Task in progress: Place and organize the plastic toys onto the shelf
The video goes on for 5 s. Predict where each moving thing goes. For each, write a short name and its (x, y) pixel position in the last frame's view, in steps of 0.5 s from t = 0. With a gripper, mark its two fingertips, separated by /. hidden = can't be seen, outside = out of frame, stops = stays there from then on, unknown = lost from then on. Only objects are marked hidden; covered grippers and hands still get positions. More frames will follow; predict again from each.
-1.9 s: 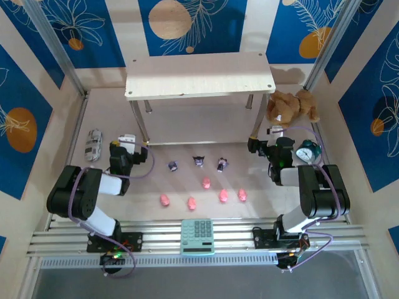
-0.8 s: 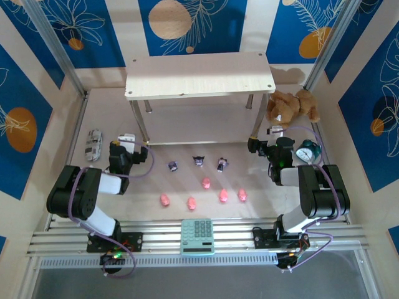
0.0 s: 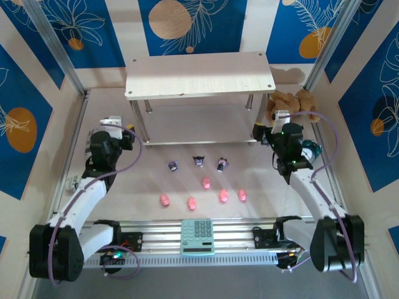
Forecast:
robot's left gripper: (120, 125)/(130, 126) (126, 144)/(136, 144) (129, 148)/(138, 148) (129, 148)/(138, 149) (129, 147)/(139, 148) (130, 147)/(139, 147) (131, 144)/(140, 145) stops
robot's right gripper: (258, 125)/(273, 124) (232, 163)/(245, 163) (217, 166)/(229, 169) (218, 166)/(229, 168) (217, 164)/(228, 166) (220, 164)/(226, 165) (230, 156)/(235, 156) (228, 142)/(232, 141) (227, 133)/(231, 133) (225, 130)/(230, 129) (223, 131)/(233, 130)

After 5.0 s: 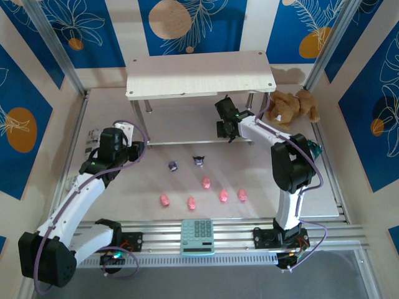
robot's left gripper: (131, 143)/(141, 144) (132, 144)/(143, 146) (154, 159)/(164, 163) (163, 166)/(173, 170) (165, 162)/(176, 167) (167, 163)/(177, 168) (173, 160)/(179, 163) (173, 160)/(178, 163) (170, 141)/(175, 145) (174, 128)/(178, 132) (175, 129)/(179, 133)
robot's right gripper: (223, 131)/(233, 130) (224, 132)/(236, 132) (233, 143)/(246, 143) (232, 146)/(246, 146) (234, 146)/(248, 146) (236, 145)/(250, 145) (237, 145)/(251, 145) (237, 144)/(251, 145) (234, 146)/(247, 147) (225, 149)/(239, 149) (225, 149)/(238, 149)

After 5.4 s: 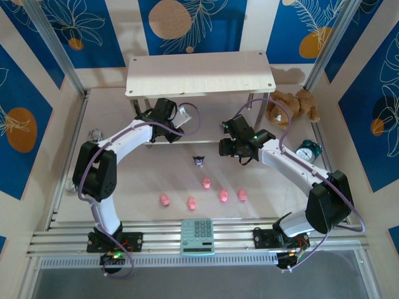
robot's left gripper: (176, 128)/(180, 134) (175, 127)/(181, 134) (174, 128)/(179, 134) (169, 136)/(176, 142) (171, 150)/(178, 155) (189, 154)/(195, 161) (195, 153)/(200, 160) (197, 156)/(202, 163) stops
robot's right gripper: (224, 149)/(237, 148) (224, 149)/(237, 148) (224, 149)/(237, 148) (219, 153)/(232, 152) (204, 163)/(215, 158) (219, 150)/(231, 147) (232, 142)/(245, 141) (234, 143)/(247, 142) stops

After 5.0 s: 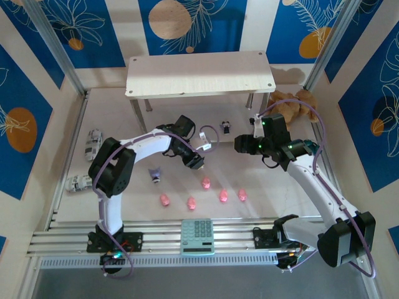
black-eared figurine: (199, 161) (200, 156) (200, 150) (199, 139) (198, 128) stops
robot's left gripper: (198, 159)/(202, 166) (199, 160)/(201, 165) (198, 159)/(200, 164) (196, 132)/(199, 137) (197, 128)/(199, 133) (199, 128)/(201, 132) (198, 128)/(202, 135) (197, 129)/(200, 136) (195, 128)/(199, 136) stops

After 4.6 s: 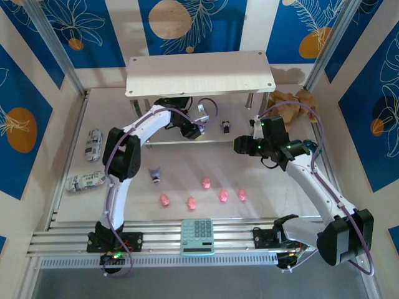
robot's left gripper: (194, 127)/(198, 135) (193, 127)/(197, 135) (190, 126)/(195, 135) (180, 128)/(186, 136) (174, 139)/(182, 146) (133, 147)/(147, 149) (108, 151)/(125, 151) (110, 153)/(127, 153) (110, 153)/(127, 153) (112, 152)/(128, 151) (120, 150)/(136, 151)
robot's right gripper: (236, 144)/(248, 145) (236, 144)/(248, 145) (236, 144)/(248, 145) (237, 144)/(249, 145) (230, 151)/(242, 151) (178, 175)/(190, 171) (155, 184)/(166, 179) (151, 182)/(161, 177) (152, 183)/(162, 178) (155, 181)/(160, 179) (169, 176)/(174, 174)

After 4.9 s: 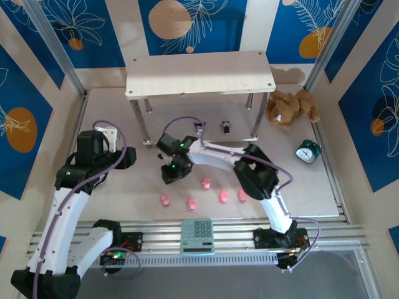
light purple figurine: hidden (171, 154) (171, 165) (164, 159) (162, 155) (160, 151) (159, 148) (158, 146) (159, 144) (163, 143) (166, 142)
robot's left gripper: (116, 151)/(132, 151) (143, 135)/(153, 139) (157, 133)/(156, 143) (158, 142)/(153, 156) (160, 142)/(155, 155) (159, 144)/(153, 159) (158, 148)/(155, 156) (160, 145)/(157, 152) (157, 138)/(157, 140) (155, 135)/(157, 137) (167, 141)/(169, 144)
robot's right gripper: (168, 181)/(173, 179) (176, 164)/(177, 163) (179, 172)/(177, 173) (172, 167)/(170, 167) (171, 169)/(169, 170) (166, 161)/(164, 161) (162, 160)/(160, 160) (165, 156)/(161, 157) (175, 146)/(172, 149) (192, 142)/(201, 138) (231, 117)/(245, 113)

